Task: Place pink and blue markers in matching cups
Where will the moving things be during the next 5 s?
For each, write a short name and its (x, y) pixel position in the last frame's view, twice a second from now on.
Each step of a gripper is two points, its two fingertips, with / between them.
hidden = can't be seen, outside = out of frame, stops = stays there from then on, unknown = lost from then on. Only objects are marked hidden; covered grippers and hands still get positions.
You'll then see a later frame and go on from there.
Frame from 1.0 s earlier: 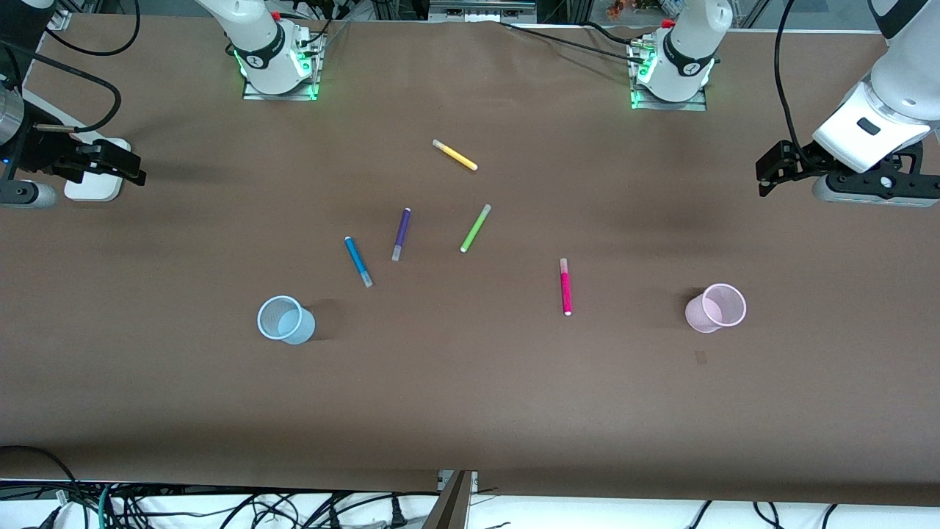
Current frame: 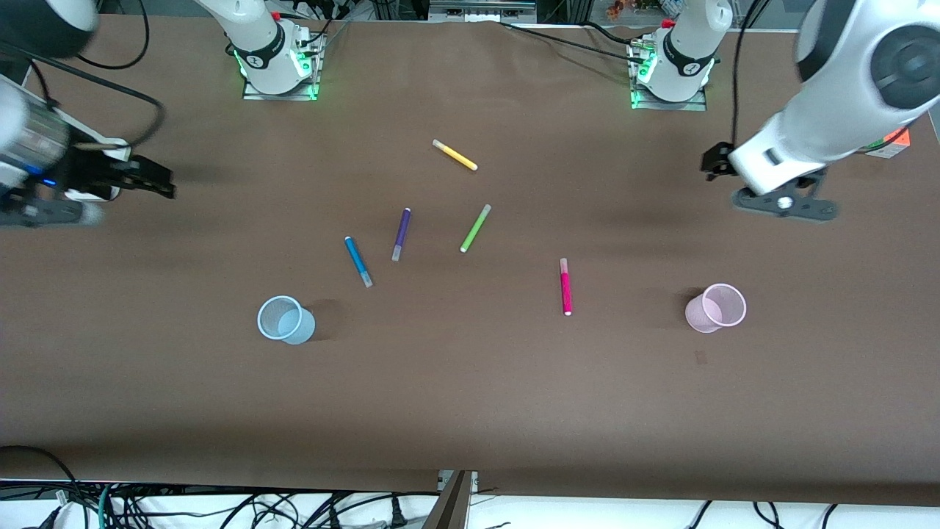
blue marker: (358, 262) (358, 262) (358, 262) (358, 262) (358, 262) hidden hidden hidden hidden hidden (288, 319)
pink marker: (566, 287) (566, 287) (566, 287) (566, 287) (565, 287) (585, 282) (653, 263) (710, 272) (736, 289) (730, 299) (724, 308)
robot's left gripper: (710, 176)/(765, 185) (625, 224)/(671, 232) (561, 259)/(598, 269) (552, 258)/(587, 269) (560, 266)/(575, 271) (576, 263)/(583, 265) (659, 233)/(666, 237) (739, 250)/(745, 256) (763, 271)/(768, 278) (760, 272)/(766, 281) (744, 262)/(769, 295)
robot's right gripper: (114, 195)/(170, 194) (237, 240)/(287, 229) (318, 284)/(359, 270) (336, 297)/(373, 284) (346, 292)/(380, 280) (359, 290)/(368, 287) (362, 301)/(368, 298) (353, 312)/(359, 307) (300, 333)/(304, 326) (297, 338)/(300, 330) (295, 341)/(299, 328)

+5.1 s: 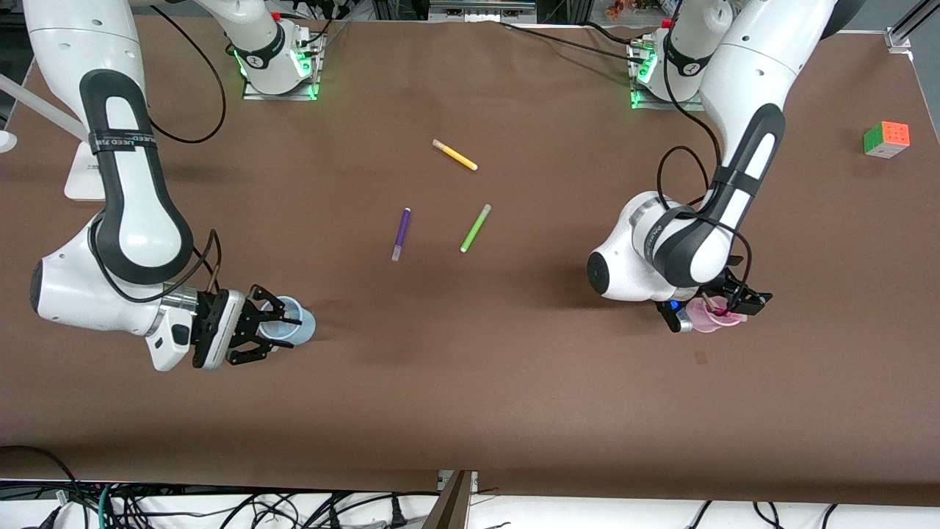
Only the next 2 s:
robot's left gripper: (742, 261)/(769, 295) (698, 241)/(745, 257) (708, 250)/(764, 257) (756, 217)/(816, 226) (773, 206)/(835, 214)
robot's right gripper: (293, 344)/(300, 325) (251, 346)/(281, 311) (198, 296)/(245, 283) (138, 220)/(193, 217) (88, 163)/(145, 164)

